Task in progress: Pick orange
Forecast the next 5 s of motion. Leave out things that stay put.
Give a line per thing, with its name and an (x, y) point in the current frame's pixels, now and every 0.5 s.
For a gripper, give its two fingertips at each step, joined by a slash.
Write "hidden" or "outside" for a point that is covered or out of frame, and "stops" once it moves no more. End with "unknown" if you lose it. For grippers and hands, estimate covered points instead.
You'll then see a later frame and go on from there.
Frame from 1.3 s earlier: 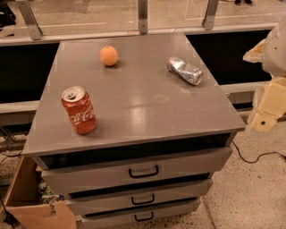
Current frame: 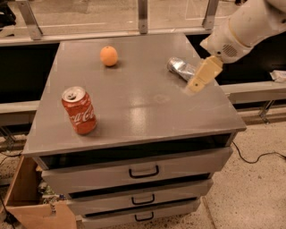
orange: (109, 56) (109, 56) (109, 56) (109, 56) (109, 56) (109, 56) (109, 56) (109, 56) (109, 56) (107, 52) (106, 49)
robot gripper: (187, 93)/(201, 44) (173, 85)/(189, 40) (159, 77)/(177, 36) (146, 71)/(165, 34) (132, 68)/(152, 34) (119, 65)/(138, 34) (106, 64)/(126, 34) (100, 64)/(120, 35) (97, 68)/(117, 39) (98, 63)/(114, 40) (99, 59)/(111, 40)

